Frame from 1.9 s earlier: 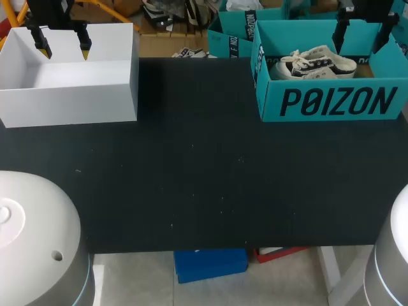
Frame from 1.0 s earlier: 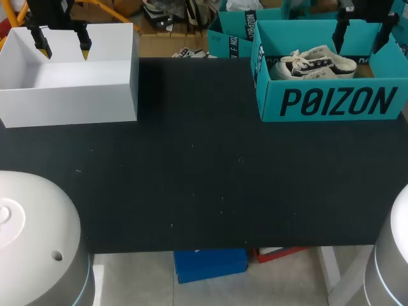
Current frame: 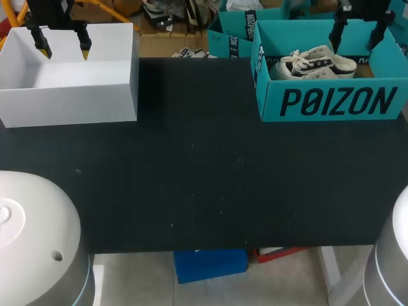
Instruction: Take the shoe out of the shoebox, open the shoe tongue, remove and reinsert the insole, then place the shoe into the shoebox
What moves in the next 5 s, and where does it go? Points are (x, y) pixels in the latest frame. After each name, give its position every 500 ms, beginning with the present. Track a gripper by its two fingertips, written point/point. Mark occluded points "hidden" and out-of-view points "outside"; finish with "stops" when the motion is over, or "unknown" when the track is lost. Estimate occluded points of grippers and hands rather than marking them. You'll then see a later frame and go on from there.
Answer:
robot's right gripper: (334, 51)/(364, 48) (338, 45)/(359, 33) (346, 47)/(352, 29) (355, 50)/(345, 30) (350, 57)/(335, 38) (338, 62)/(326, 43) (326, 71)/(320, 63) (323, 78)/(318, 70) (318, 85)/(314, 79) (316, 92)/(313, 88) (318, 88)/(317, 88)

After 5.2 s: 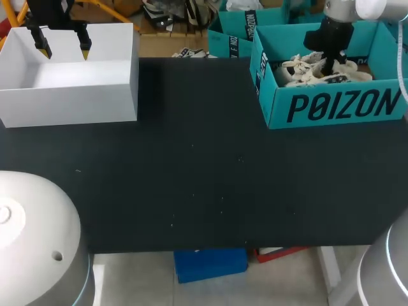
black and white canvas sneaker: (327, 82) (333, 64) (330, 47) (302, 51) (262, 68) (219, 107) (194, 136) (192, 148) (190, 159) stops
robot's right gripper: (321, 80)/(320, 80) (328, 58)/(328, 58) (328, 37)/(328, 37) (297, 40)/(297, 39) (256, 61)/(256, 61) (215, 98)/(215, 98) (193, 127)/(193, 126) (190, 147)/(190, 147) (190, 153)/(190, 148) (194, 138)/(195, 115) (206, 139)/(204, 111)

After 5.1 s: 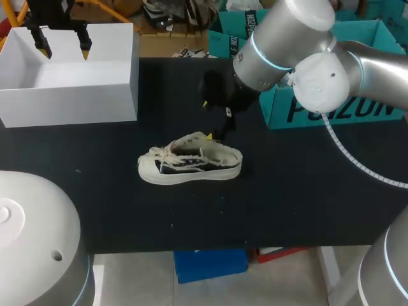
robot's left gripper: (52, 56)/(84, 57) (52, 56)/(84, 57) (51, 56)/(84, 57) (51, 56)/(84, 57) (52, 56)/(84, 57) (52, 56)/(84, 57) (52, 56)/(84, 57) (52, 56)/(84, 57) (52, 56)/(84, 57) (74, 59)/(109, 65) (111, 88)/(146, 94)
robot's right gripper: (209, 139)/(206, 111) (217, 136)/(212, 109) (217, 141)/(213, 113) (231, 170)/(226, 140) (235, 174)/(232, 146) (232, 171)/(229, 145) (226, 174)/(224, 149) (222, 178)/(220, 153) (218, 177)/(216, 155) stops

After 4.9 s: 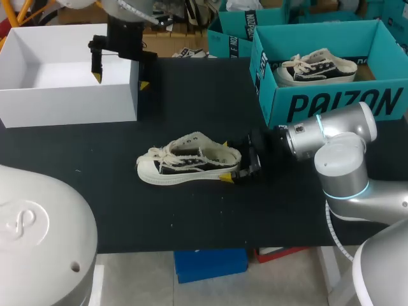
robot's left gripper: (104, 82)/(140, 88) (135, 101)/(169, 108) (136, 100)/(171, 106) (157, 116)/(191, 124) (180, 130)/(211, 140) (185, 144)/(214, 156) (190, 149)/(208, 157) (197, 152)/(198, 152) (193, 143)/(194, 143) (176, 135)/(177, 135) (162, 137)/(163, 137)

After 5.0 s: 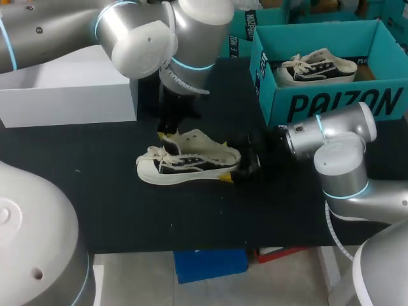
robot's left gripper: (162, 137)/(163, 137) (155, 141)/(156, 141) (152, 146)/(153, 146) (148, 138)/(164, 140) (156, 113)/(185, 125) (183, 121)/(191, 130) (187, 132)/(187, 132) (187, 131)/(187, 131) (193, 135)/(193, 135) (198, 147)/(198, 147) (200, 157)/(200, 157)

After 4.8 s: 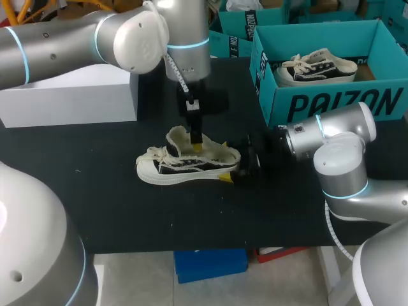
robot's left gripper: (199, 152)/(199, 152) (200, 162)/(200, 162) (200, 168)/(200, 168) (200, 175)/(200, 175) (201, 176)/(201, 176) (198, 171)/(198, 177) (195, 172)/(195, 179) (192, 173)/(192, 178) (190, 169)/(190, 174) (190, 168)/(190, 170) (186, 163)/(186, 165)

